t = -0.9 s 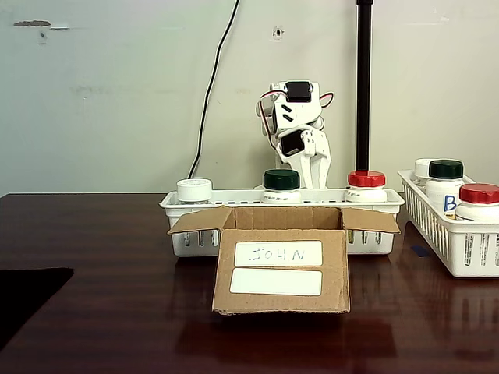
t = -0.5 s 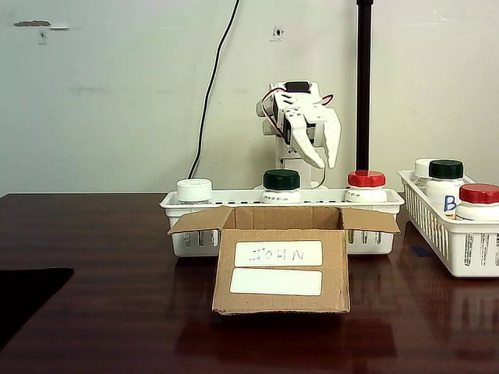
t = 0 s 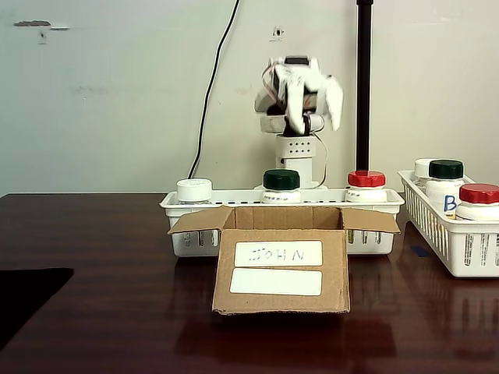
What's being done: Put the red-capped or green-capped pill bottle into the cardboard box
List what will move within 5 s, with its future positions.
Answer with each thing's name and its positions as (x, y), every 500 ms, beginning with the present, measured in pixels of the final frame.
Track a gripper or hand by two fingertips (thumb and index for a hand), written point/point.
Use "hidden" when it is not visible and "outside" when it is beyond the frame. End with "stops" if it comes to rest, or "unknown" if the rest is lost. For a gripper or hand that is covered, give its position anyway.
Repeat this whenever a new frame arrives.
green-capped white pill bottle: (281, 210) (288, 190) (294, 170) (301, 150) (265, 207) (251, 230) stops
red-capped white pill bottle: (479, 227) (479, 227) (479, 227) (479, 227) (479, 227) (473, 226) (468, 221) (466, 215) (397, 179) (331, 158) (293, 193)
white robot gripper: (301, 133)/(336, 130) (344, 138)/(382, 134) (386, 143)/(427, 138) (429, 148)/(473, 142) (456, 176)/(491, 170) (459, 200)/(497, 193) (455, 203)/(494, 197) (457, 194)/(490, 189) (378, 158)/(422, 154) (305, 136)/(356, 133) (267, 170)/(315, 168)
human hand: outside outside outside (294, 129)/(313, 120) (259, 187)/(289, 175) (224, 191)/(262, 179) outside outside outside outside outside

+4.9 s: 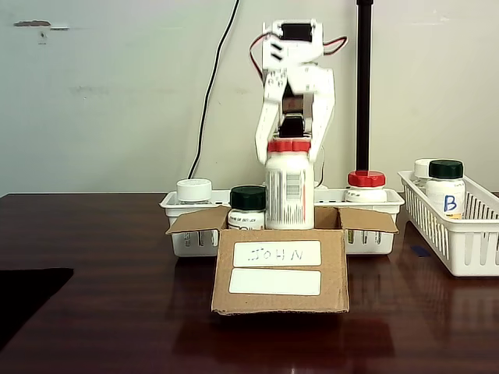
green-capped white pill bottle: (250, 230) (251, 229) (251, 229) (251, 229) (251, 229) (265, 217) (280, 205) (280, 210) stops
red-capped white pill bottle: (290, 187) (306, 218) (298, 233) (297, 236) (297, 236) (303, 237) (309, 238) (362, 222) (468, 192) (471, 211) (473, 227)
cardboard box labelled JOHN: (281, 259) (281, 259) (282, 259) (282, 259) (282, 259) (282, 259) (282, 259) (290, 260) (306, 261) stops
white robot gripper: (263, 164)/(312, 162) (281, 194)/(329, 192) (275, 156)/(324, 155) (290, 116)/(307, 116) (296, 143)/(305, 144) (304, 175)/(315, 175) (313, 198)/(325, 197) (317, 198)/(327, 197) stops
human hand: outside outside outside (44, 164)/(83, 185) (204, 197)/(235, 189) (259, 192)/(285, 178) (276, 187)/(309, 173) (343, 195)/(394, 179) (466, 157)/(492, 153) outside outside

